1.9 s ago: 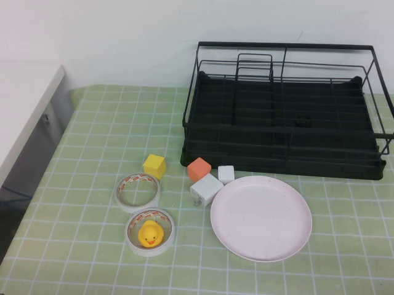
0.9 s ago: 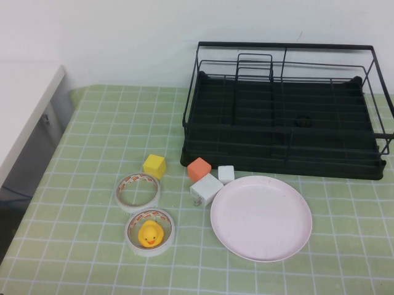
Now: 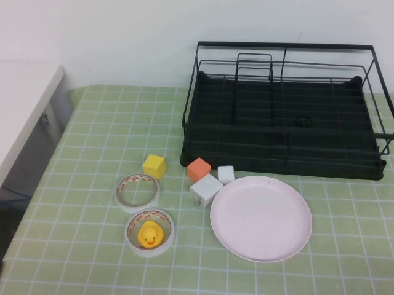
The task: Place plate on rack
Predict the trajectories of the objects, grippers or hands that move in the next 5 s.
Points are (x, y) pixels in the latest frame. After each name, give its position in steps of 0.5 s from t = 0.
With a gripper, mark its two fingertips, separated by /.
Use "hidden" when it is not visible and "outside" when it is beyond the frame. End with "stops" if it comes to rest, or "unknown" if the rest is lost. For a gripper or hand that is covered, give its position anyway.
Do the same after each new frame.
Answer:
pink plate: (261, 218) (261, 218) (261, 218) (261, 218) (261, 219) (263, 222) (262, 226) (257, 228) (261, 230) (264, 231) (278, 234)
robot's left gripper: outside (52, 211)/(52, 211) (164, 200)/(174, 203) (208, 210)/(232, 216) (211, 217)/(235, 219) (221, 220)/(224, 220) (210, 197)/(211, 197) (213, 197)/(213, 197) (201, 220)/(221, 225) (213, 226)/(227, 227) (233, 228)/(234, 228)

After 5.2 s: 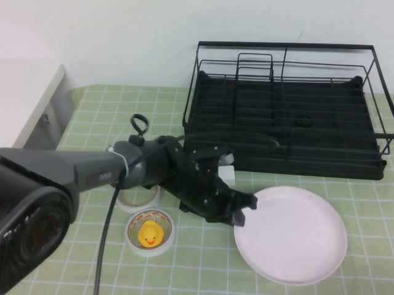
pink plate: (290, 235) (289, 191) (292, 153) (293, 143) (294, 126) (296, 103) (286, 65) (272, 22) (268, 23) (267, 35) (265, 47)
robot's left gripper: (244, 225)/(245, 225) (242, 182)/(242, 182) (237, 137)/(237, 137) (235, 125)/(235, 125) (238, 120)/(238, 120) (233, 115)/(243, 116) (172, 100)/(192, 95) (127, 153)/(127, 153) (132, 162)/(132, 162) stops
robot's right gripper: outside outside outside (347, 125)/(361, 121) (335, 130)/(344, 127) (337, 96)/(340, 94) (341, 22)/(345, 18) outside (292, 27)/(295, 24) (290, 29)/(293, 25) (289, 32)/(292, 29)

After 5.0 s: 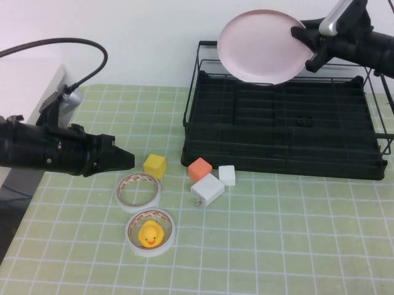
pink plate: (265, 47) (256, 70) (253, 79) (255, 78) stops
robot's left gripper: (134, 162)/(134, 162) (134, 163)/(134, 162) (132, 163)/(132, 163) (74, 156)/(74, 156) (25, 236)/(25, 236) (14, 242)/(14, 242) (38, 260)/(38, 260) (56, 279)/(56, 279) (63, 288)/(63, 288) stops
robot's right gripper: (289, 32)/(292, 29) (283, 48)/(292, 37) (298, 20)/(312, 6) outside outside outside outside outside outside outside outside

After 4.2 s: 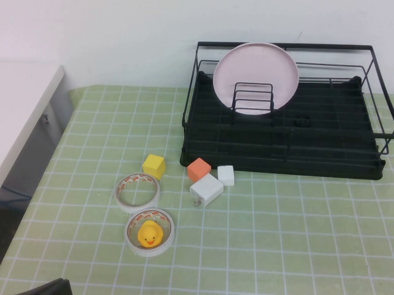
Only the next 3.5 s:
robot's left gripper: (64, 289)/(64, 289) (65, 291)/(65, 291) (65, 291)/(65, 291) (65, 291)/(65, 291) (13, 293)/(13, 293) outside outside outside

